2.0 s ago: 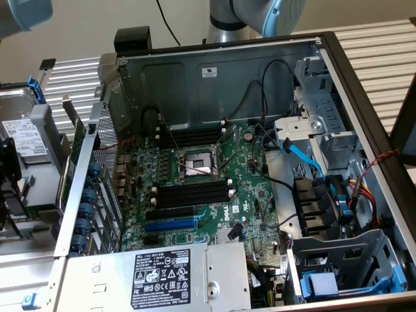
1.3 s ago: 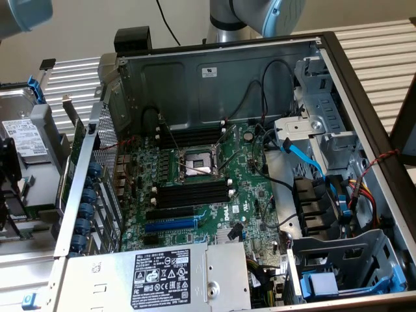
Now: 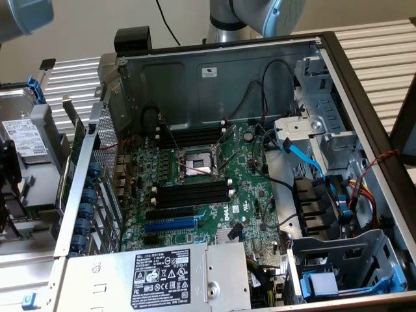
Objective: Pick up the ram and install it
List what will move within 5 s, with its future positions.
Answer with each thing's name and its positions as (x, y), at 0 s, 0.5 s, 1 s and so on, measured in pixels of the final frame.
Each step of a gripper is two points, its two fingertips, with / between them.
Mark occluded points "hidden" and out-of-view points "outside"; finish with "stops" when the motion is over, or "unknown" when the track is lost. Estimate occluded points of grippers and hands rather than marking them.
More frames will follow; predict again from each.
black robot gripper: (2, 233)/(20, 236) (2, 234)/(20, 237) (2, 234)/(20, 237) (3, 235)/(21, 238) (3, 236)/(21, 239) (3, 236)/(22, 239) (4, 238)/(22, 240) (5, 239)/(23, 240) stops

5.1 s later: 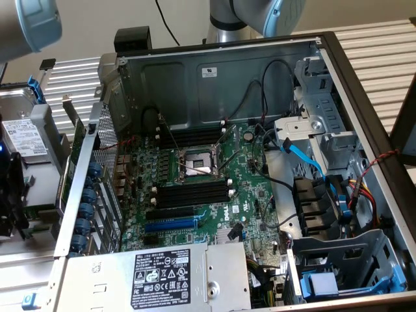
black robot gripper: (8, 239)/(24, 239) (15, 237)/(23, 236) (18, 236)/(22, 234) (16, 232)/(20, 230) outside outside outside outside outside outside outside

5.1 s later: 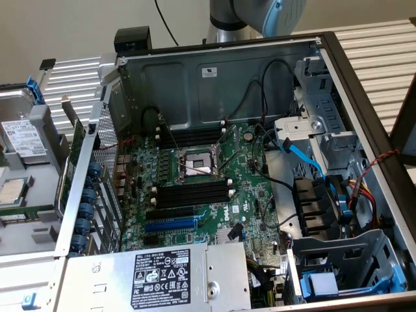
green RAM stick: hidden hidden hidden hidden hidden hidden hidden (0, 40) (0, 38) (1, 35) (4, 32)

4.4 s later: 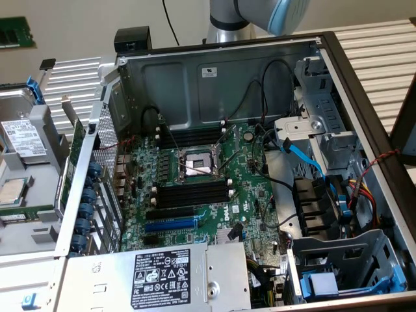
green RAM stick: (0, 36) (3, 33) (15, 30) (32, 28) (51, 26) (69, 23) (86, 21) (104, 18) (122, 14) (140, 11) (151, 6)
black robot gripper: outside (9, 30)/(11, 26) (21, 28)/(23, 24) (40, 25)/(42, 21) (60, 23)/(61, 19) (79, 20)/(80, 17) (98, 18)/(99, 14) (116, 14)/(118, 11) (135, 11)/(136, 7) (153, 7)/(154, 4) (164, 3)/(165, 0)

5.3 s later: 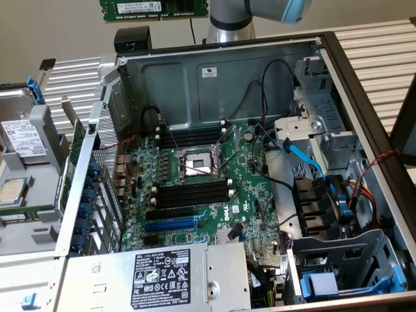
green RAM stick: (153, 5) (157, 6) (159, 7) (160, 6) (161, 6) (162, 6) (164, 13) (165, 21) (167, 30) (169, 38) (169, 43)
black robot gripper: (166, 2)/(167, 0) (170, 3)/(171, 0) (173, 3)/(174, 1) (174, 3)/(174, 0) (175, 3)/(175, 0) (176, 3)/(176, 1) (176, 9)/(177, 6) (177, 18)/(178, 14) (179, 27)/(179, 23) (180, 35)/(181, 32) (181, 40)/(182, 37)

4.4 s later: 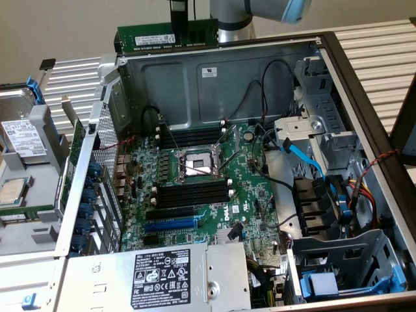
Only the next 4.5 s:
green RAM stick: (168, 36) (169, 42) (170, 48) (171, 53) (172, 59) (173, 66) (175, 74) (176, 82) (177, 90) (179, 98)
black robot gripper: (180, 34)/(181, 31) (181, 39)/(182, 36) (182, 45)/(183, 42) (183, 51)/(183, 47) (184, 56)/(184, 53) (185, 63)/(185, 60) (186, 71)/(187, 68) (187, 79)/(188, 76) (188, 87)/(189, 84) (190, 96)/(190, 93)

